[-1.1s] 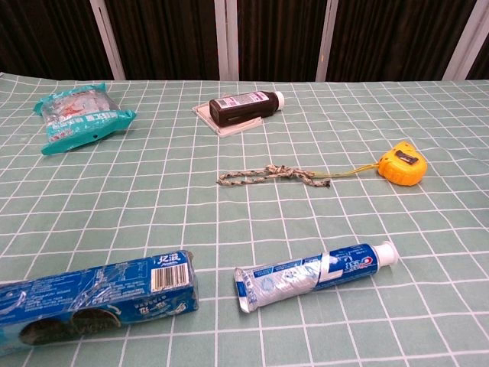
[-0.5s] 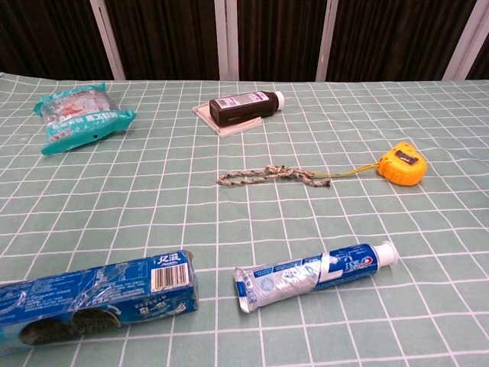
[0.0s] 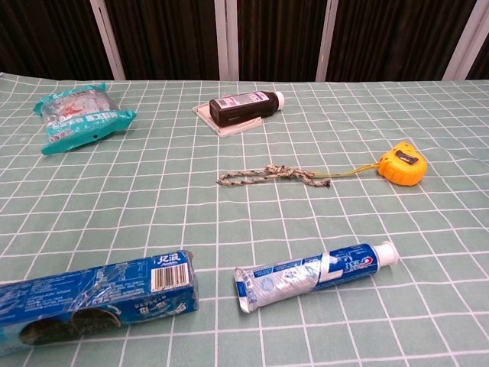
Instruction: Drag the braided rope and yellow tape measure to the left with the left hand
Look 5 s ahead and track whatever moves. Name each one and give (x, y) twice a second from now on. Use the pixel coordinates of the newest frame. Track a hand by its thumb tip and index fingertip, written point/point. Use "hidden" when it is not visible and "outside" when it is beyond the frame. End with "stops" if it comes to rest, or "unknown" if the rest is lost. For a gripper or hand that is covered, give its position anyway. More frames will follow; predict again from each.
braided rope: (275, 175) (275, 175) (275, 175) (275, 175) (275, 175) (275, 175) (275, 175) (274, 175) (250, 164) (173, 143) (48, 149)
yellow tape measure: (402, 164) (402, 164) (402, 164) (402, 164) (402, 164) (402, 164) (402, 164) (402, 164) (380, 165) (310, 167) (185, 173)
left robot hand: outside (2, 144)/(37, 93) (148, 140)/(163, 115) (204, 174)/(212, 158) (216, 187)/(225, 171) (222, 191)/(230, 177) (224, 190)/(229, 181) (224, 185)/(228, 179) (197, 164)/(201, 159) (114, 129)/(118, 123) (0, 122)/(0, 115)

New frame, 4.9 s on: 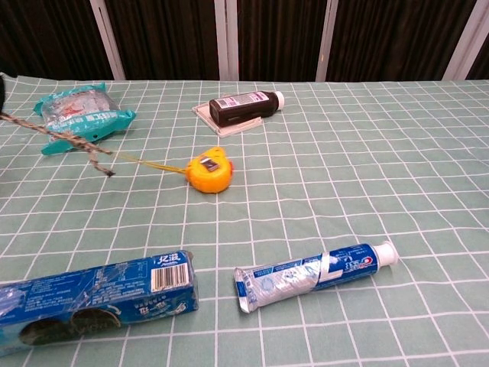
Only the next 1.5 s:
braided rope: (63, 139) (9, 178) (9, 205) (9, 205)
yellow tape measure: (209, 171) (119, 178) (113, 178) (113, 178)

